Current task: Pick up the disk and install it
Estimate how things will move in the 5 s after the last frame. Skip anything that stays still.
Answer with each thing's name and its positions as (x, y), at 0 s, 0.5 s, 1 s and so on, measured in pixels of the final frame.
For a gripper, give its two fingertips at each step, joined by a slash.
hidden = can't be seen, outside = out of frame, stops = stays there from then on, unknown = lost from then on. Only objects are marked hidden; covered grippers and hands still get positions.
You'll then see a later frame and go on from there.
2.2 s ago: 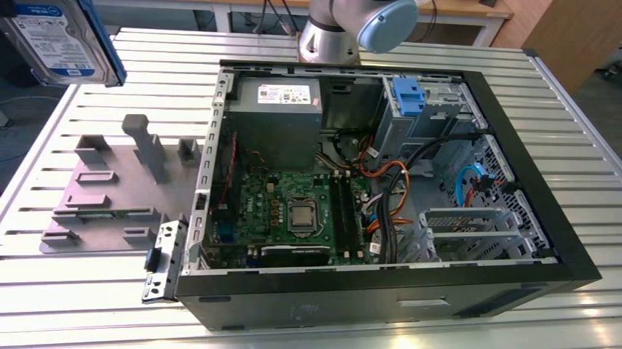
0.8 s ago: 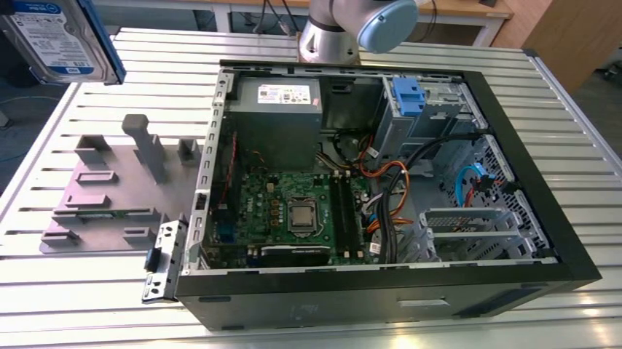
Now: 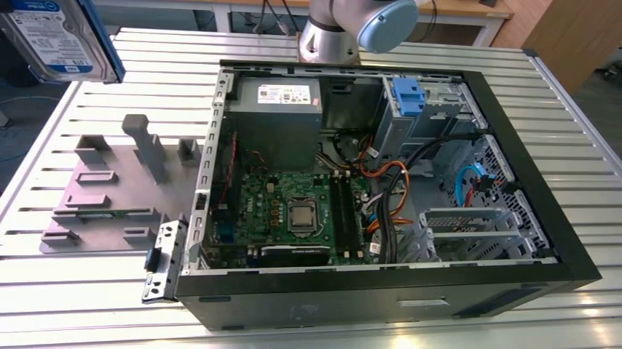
gripper: (31, 22)/(22, 35) (31, 21)/(21, 34) (30, 20)/(21, 33) (29, 19)/(20, 32) (29, 17)/(19, 30) (28, 16)/(18, 29) (26, 14)/(17, 27) (25, 12)/(16, 25) (24, 11)/(15, 24) stops

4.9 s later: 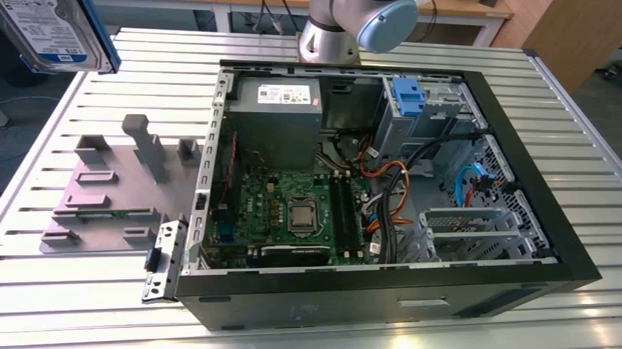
gripper: (23, 8)/(13, 21) (22, 7)/(12, 20) (21, 6)/(11, 19) (21, 6)/(11, 18) (21, 5)/(10, 18) (20, 4)/(10, 17) (19, 3)/(9, 16) (19, 2)/(8, 15) stops

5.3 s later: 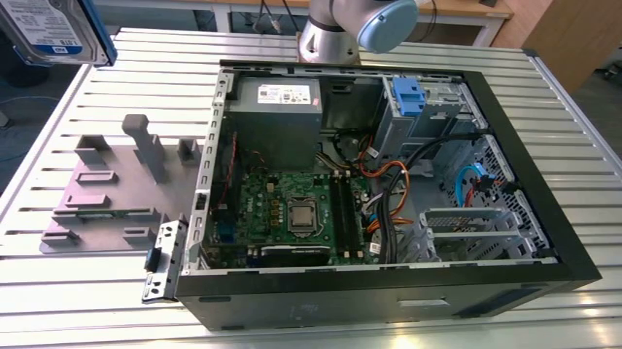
gripper: outside/(5, 10) outside/(4, 9) outside/(4, 8) outside/(3, 7) outside/(3, 7) outside/(2, 6) outside/(1, 5) outside/(0, 4) stops

